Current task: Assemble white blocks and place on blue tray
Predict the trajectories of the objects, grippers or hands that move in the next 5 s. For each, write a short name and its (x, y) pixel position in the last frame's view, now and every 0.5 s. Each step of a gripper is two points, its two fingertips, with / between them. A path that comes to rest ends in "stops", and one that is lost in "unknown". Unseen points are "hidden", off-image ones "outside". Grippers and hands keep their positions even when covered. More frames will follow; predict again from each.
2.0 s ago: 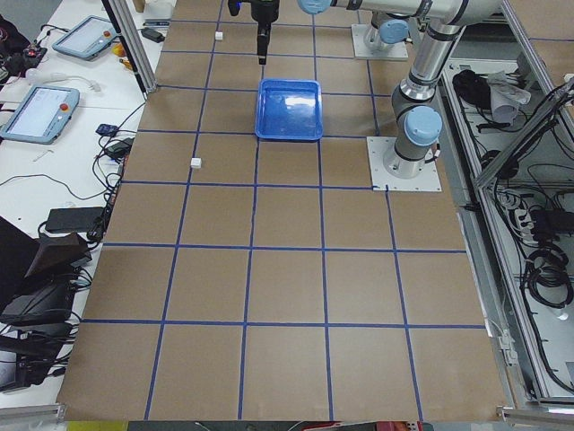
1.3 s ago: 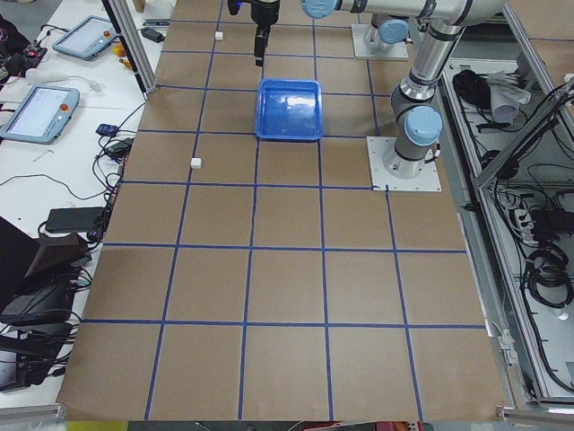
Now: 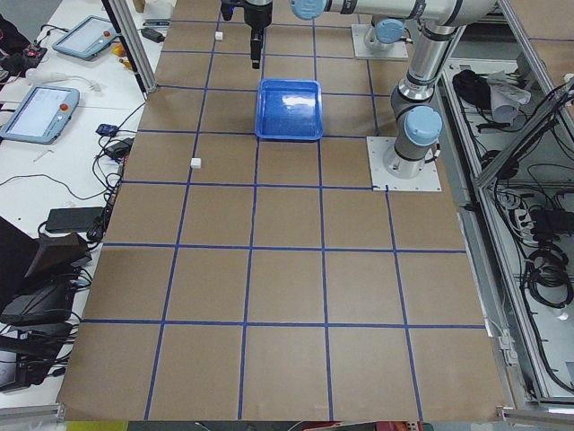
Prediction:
white block: (196, 163) (196, 163) (196, 163) (196, 163) (196, 163) (196, 163) (195, 162) (195, 160) (195, 158) (210, 145) (232, 128)
robot's left gripper: (256, 70)/(259, 52) (242, 96)/(244, 77) (215, 124)/(219, 106) (201, 149)/(205, 130) (194, 165)/(200, 147) (193, 171)/(198, 153) (196, 172)/(201, 155) (197, 172)/(201, 157) (197, 167)/(199, 160) (209, 152)/(211, 145) (237, 128)/(238, 121)
robot's right gripper: outside outside outside (233, 6)/(218, 2) (229, 14)/(212, 12) (229, 22)/(212, 21) (231, 28)/(213, 27) (229, 31)/(212, 31) (228, 33)/(212, 33) (227, 35)/(213, 35) (224, 37)/(217, 37)

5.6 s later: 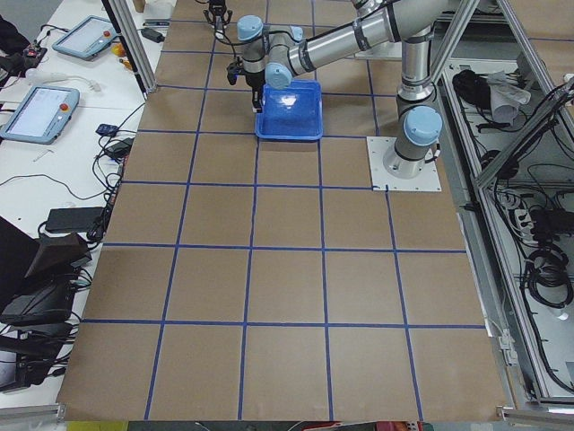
white block: (257, 109) (271, 109) (284, 110) (288, 112) (288, 113) (288, 114) (288, 115) (288, 115) hidden hidden hidden
white block: (219, 36) (229, 37) (239, 37) hidden hidden hidden hidden hidden hidden hidden hidden
robot's left gripper: (272, 111)/(273, 105) (288, 113)/(287, 107) (290, 115)/(289, 109) (292, 118)/(291, 111) (290, 120)/(288, 106) (283, 119)/(281, 108) (286, 121)/(285, 117) (290, 121)/(290, 119) stops
robot's right gripper: (225, 34)/(218, 34) (230, 28)/(223, 29) (242, 34)/(235, 35) (254, 49)/(247, 50) (263, 63)/(255, 63) (274, 72)/(266, 72) (282, 82)/(274, 82) (287, 90)/(279, 90) (289, 95)/(281, 95) (287, 101)/(279, 100) (289, 103)/(281, 103)

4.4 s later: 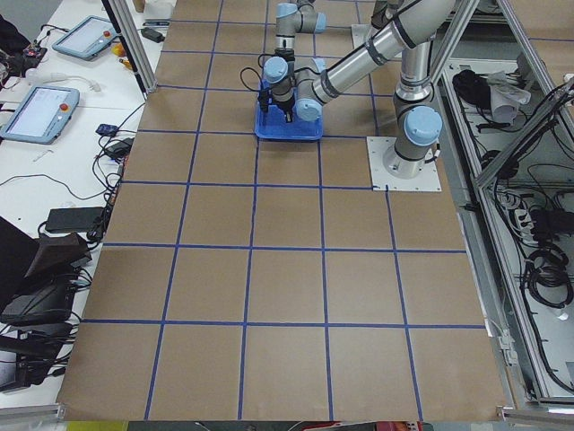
robot's right gripper: (287, 100)/(279, 99) (289, 103)/(281, 102) (289, 104)/(281, 104) (288, 105)/(280, 104) (290, 108)/(283, 107) (292, 109)/(284, 109) (294, 108)/(282, 108) (296, 105)/(277, 104) (290, 94)/(270, 92) (273, 63)/(257, 59) (262, 22)/(257, 13)

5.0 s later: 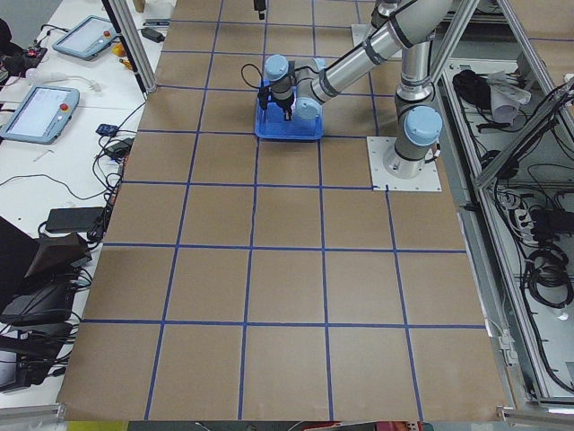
robot's left gripper: (290, 118)/(290, 117) (290, 118)/(290, 117) (290, 116)/(290, 116) (287, 115)/(287, 114) (274, 112)/(274, 110) (262, 104)/(262, 101) (262, 88)/(263, 83) (268, 78)/(270, 63) (271, 77)/(273, 59) stops
robot's right gripper: (262, 22)/(257, 13) (259, 6)/outside (262, 1)/outside outside outside outside outside (287, 5)/outside stops

